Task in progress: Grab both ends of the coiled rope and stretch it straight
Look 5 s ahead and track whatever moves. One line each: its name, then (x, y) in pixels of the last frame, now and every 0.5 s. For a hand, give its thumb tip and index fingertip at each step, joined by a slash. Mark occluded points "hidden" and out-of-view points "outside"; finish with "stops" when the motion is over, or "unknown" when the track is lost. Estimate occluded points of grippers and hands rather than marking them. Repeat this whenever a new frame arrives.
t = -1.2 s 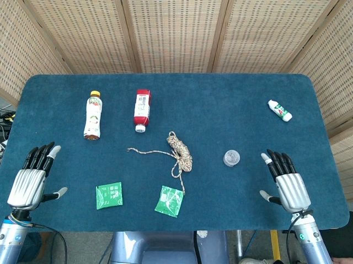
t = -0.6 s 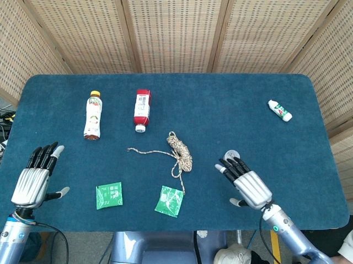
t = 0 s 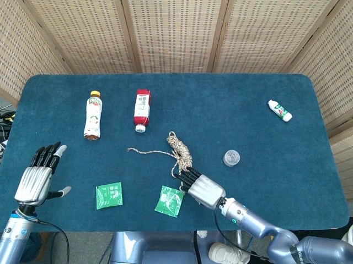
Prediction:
left robot hand: (70, 188)/(66, 146) (72, 189)/(68, 147) (72, 189)/(70, 148) (73, 190)/(72, 148) (73, 190)/(71, 148) (73, 190)/(71, 148) (73, 190)/(71, 148) (73, 190)/(71, 148) (76, 188)/(75, 147) (80, 184)/(79, 144) (117, 162)/(119, 144)
right robot hand: (185, 193)/(181, 188) (181, 194)/(176, 189) (186, 191)/(184, 188) (195, 183)/(192, 179) (198, 179)/(194, 174) (197, 182)/(195, 176) (199, 184)/(197, 178) (199, 184)/(198, 180) (198, 182)/(197, 179) stops

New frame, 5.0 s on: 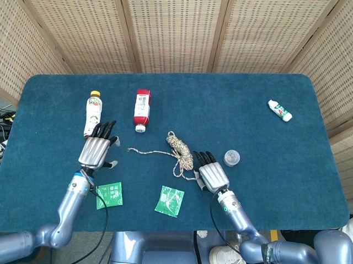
coiled beige rope: (178, 154) (178, 154) (178, 154) (178, 154) (178, 154) (178, 154) (175, 154) (169, 146) (174, 146) (179, 149) (181, 153)
left robot hand: (117, 162)/(119, 144) (130, 152)/(131, 142) (137, 151)/(137, 144) (137, 149)/(137, 143) (136, 149)/(136, 146) (136, 150)/(136, 147) (130, 145)/(131, 142) (116, 135)/(116, 133) (96, 131)/(96, 129) (88, 137)/(87, 126) (77, 145)/(71, 115)
right robot hand: (197, 180)/(197, 177) (197, 180)/(196, 177) (198, 180)/(197, 177) (198, 179)/(197, 177) (198, 179)/(198, 176) (199, 179)/(198, 176) (201, 176)/(200, 173) (221, 166)/(220, 163) (252, 156)/(252, 153) (264, 158)/(265, 147) (266, 166)/(269, 137)

